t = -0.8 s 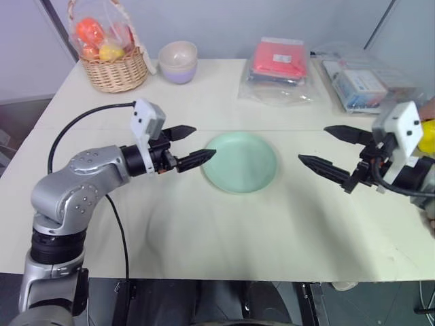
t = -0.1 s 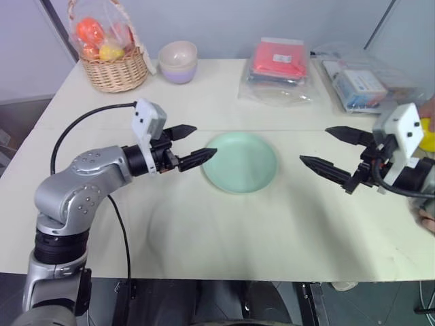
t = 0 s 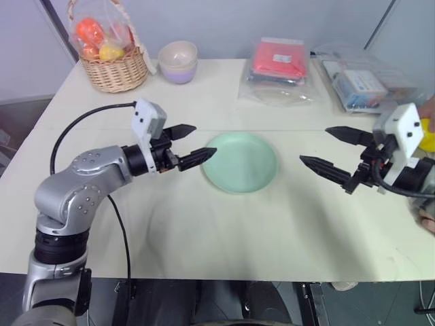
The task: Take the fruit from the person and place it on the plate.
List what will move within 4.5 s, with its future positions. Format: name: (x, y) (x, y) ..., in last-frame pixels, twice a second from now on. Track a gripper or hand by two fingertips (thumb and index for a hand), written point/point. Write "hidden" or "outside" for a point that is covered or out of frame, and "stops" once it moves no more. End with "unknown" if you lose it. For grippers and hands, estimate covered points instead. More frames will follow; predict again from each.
yellow pear: (429, 134) (313, 105) (203, 92) (198, 93) (192, 94) (187, 92) (185, 90) (197, 91) (240, 123) (254, 152)
left gripper: (196, 127)/(217, 149) (196, 127)/(217, 149) (196, 127)/(217, 148) (176, 116)/(204, 129) (156, 105)/(191, 110) (161, 98)/(197, 102) (175, 97)/(197, 102) (188, 100)/(206, 108) (235, 128)/(240, 140) (249, 155)/(249, 167)
right gripper: (325, 130)/(299, 156) (326, 129)/(300, 155) (326, 128)/(300, 155) (325, 130)/(299, 156) (324, 131)/(299, 158) (326, 132)/(300, 159) (326, 133)/(299, 160) (326, 133)/(299, 159) (307, 142)/(281, 166) (292, 147)/(265, 170)
hand on the left: (432, 130)/(419, 115) (309, 94)/(300, 92) (192, 77)/(190, 81) (186, 78)/(186, 82) (180, 79)/(182, 83) (175, 78)/(178, 81) (173, 75)/(177, 79) (293, 105)/(295, 112) (394, 145)/(376, 138) outside
hand on the right: (419, 212)/(422, 222) (419, 213)/(422, 223) (419, 213)/(422, 223) (419, 215)/(423, 225) (419, 216)/(423, 227) (418, 216)/(423, 226) (418, 217)/(423, 227) (417, 216)/(422, 226) outside (415, 198)/(423, 206)

